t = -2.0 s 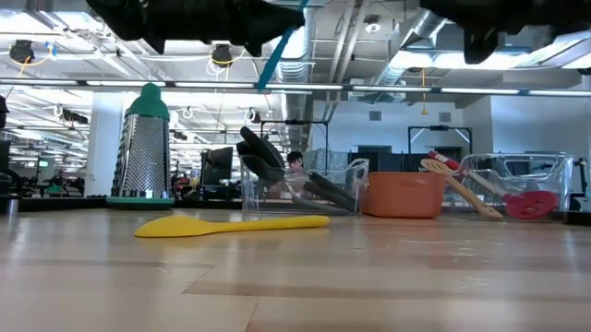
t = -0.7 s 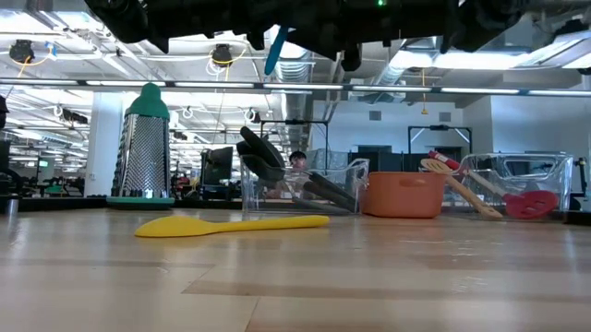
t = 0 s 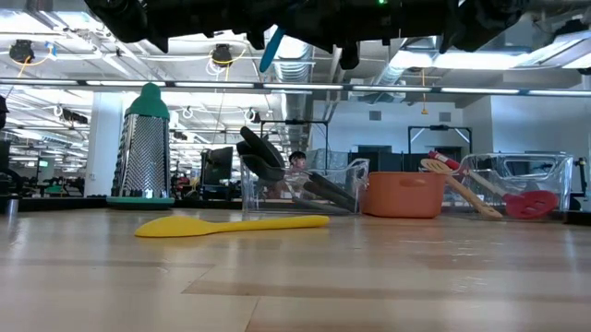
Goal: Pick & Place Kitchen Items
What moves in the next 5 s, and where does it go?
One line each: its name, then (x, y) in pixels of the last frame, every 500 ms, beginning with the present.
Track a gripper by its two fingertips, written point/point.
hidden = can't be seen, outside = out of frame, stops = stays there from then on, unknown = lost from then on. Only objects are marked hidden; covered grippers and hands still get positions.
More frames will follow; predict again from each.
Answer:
teal spoon: (284, 26) (290, 25) (371, 38) (450, 88) (474, 137) (477, 180) (476, 186) stops
robot's left gripper: outside outside (261, 8)/(259, 2) (250, 25)/(249, 21) (250, 22)/(249, 19) (250, 22)/(249, 18) (250, 23)/(249, 19) (250, 39)/(249, 35) (233, 102)/(230, 97) (188, 109)/(182, 101) (172, 133)/(167, 127)
robot's right gripper: (275, 23)/(277, 26) (277, 22)/(279, 25) (361, 56)/(363, 57) (456, 109)/(459, 109) (478, 155)/(481, 154) (475, 183)/(485, 180) (429, 134)/(446, 136) (409, 57)/(410, 58) (401, 71)/(401, 71) (327, 123)/(327, 124) (309, 175)/(307, 174)

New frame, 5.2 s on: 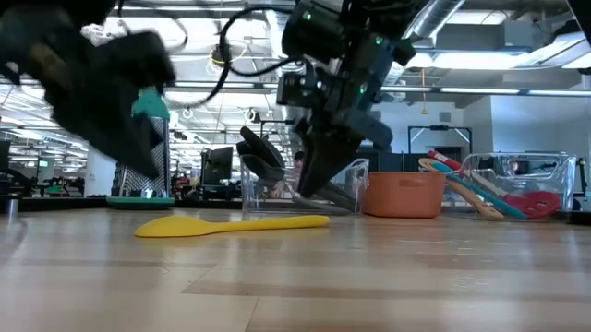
yellow spoon: (229, 226) (229, 226) (231, 226) (281, 225) (304, 225) (307, 226) (311, 226) (315, 226) (318, 226) (325, 226) (329, 227)
robot's left gripper: (159, 174)/(155, 170) (134, 203)/(134, 203) (172, 260)/(172, 260) (221, 246)/(221, 246) (217, 226)/(217, 226) (236, 174)/(236, 174) (226, 223)/(226, 223) (227, 223)/(227, 223) (229, 221)/(229, 221) (257, 218)/(257, 218) (290, 229)/(290, 229)
robot's right gripper: (303, 194)/(300, 192) (297, 170)/(295, 169) (296, 128)/(295, 129) (310, 136)/(308, 137) (331, 148)/(329, 148) (338, 151)/(337, 151) (335, 145)/(335, 145) (356, 171)/(359, 176) (367, 201)/(378, 211) (376, 206)/(385, 211) (387, 208)/(394, 212)

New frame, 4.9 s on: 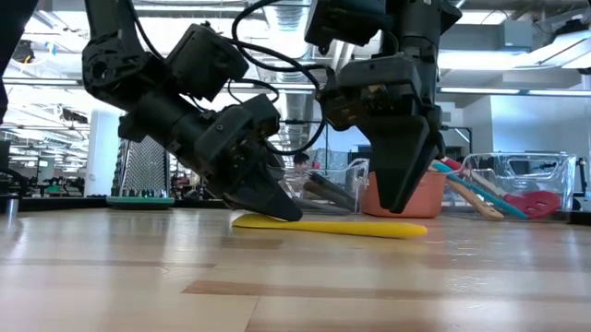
yellow spoon: (329, 227) (329, 227) (322, 226) (311, 225) (302, 225) stops
robot's left gripper: (290, 232)/(290, 232) (290, 229)/(290, 229) (289, 228)/(289, 228) (227, 172)/(227, 172) (197, 141)/(197, 141) stops
robot's right gripper: (388, 208)/(396, 212) (371, 221)/(379, 223) (369, 211)/(376, 212) (363, 208)/(370, 210) (341, 181)/(348, 183) (358, 223)/(362, 220) (328, 191)/(333, 189) (321, 202)/(334, 203) (327, 221)/(341, 221) (350, 240)/(355, 239) (352, 232)/(355, 231)

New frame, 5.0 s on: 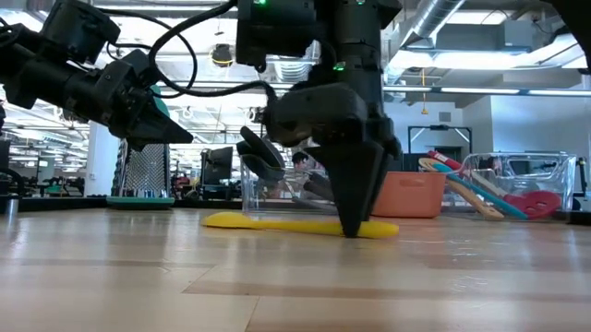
yellow spoon: (300, 226) (317, 148) (381, 143) (446, 138) (474, 154) (470, 173) (470, 181) (474, 182) (479, 184) (485, 186) (495, 197)
robot's left gripper: (192, 139)/(192, 139) (192, 140)/(192, 140) (192, 139)/(191, 139) (192, 139)/(191, 139) (192, 139)/(192, 139) (192, 139)/(192, 139) (192, 134)/(192, 134) (184, 79)/(184, 79) (200, 47)/(200, 47) (186, 38)/(185, 38) (140, 4)/(140, 4)
robot's right gripper: (352, 232)/(355, 231) (358, 156)/(361, 156) (395, 77)/(398, 77) (465, 121)/(469, 121) (492, 169)/(497, 168) (466, 140)/(495, 141) (458, 112)/(460, 113) (425, 37)/(425, 37) (446, 32)/(446, 32) (462, 30)/(462, 30) (472, 17)/(472, 17)

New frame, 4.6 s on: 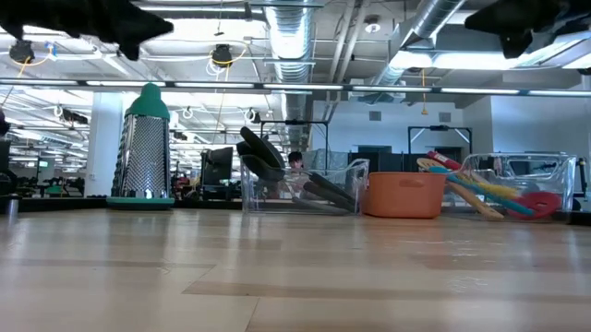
yellow spoon: (487, 186) (497, 199) stops
robot's left gripper: (175, 30)/(175, 30) (141, 4)/(140, 4) (140, 5)/(140, 5) (140, 21)/(140, 21) (148, 63)/(148, 63) (149, 81)/(149, 81) (151, 96)/(151, 96) (151, 100)/(151, 100) (152, 98)/(152, 98) stops
robot's right gripper: (465, 25)/(465, 25) (473, 19)/(473, 19) (489, 24)/(489, 24) (478, 40)/(478, 40) (482, 65)/(482, 65) (487, 64)/(487, 64) stops

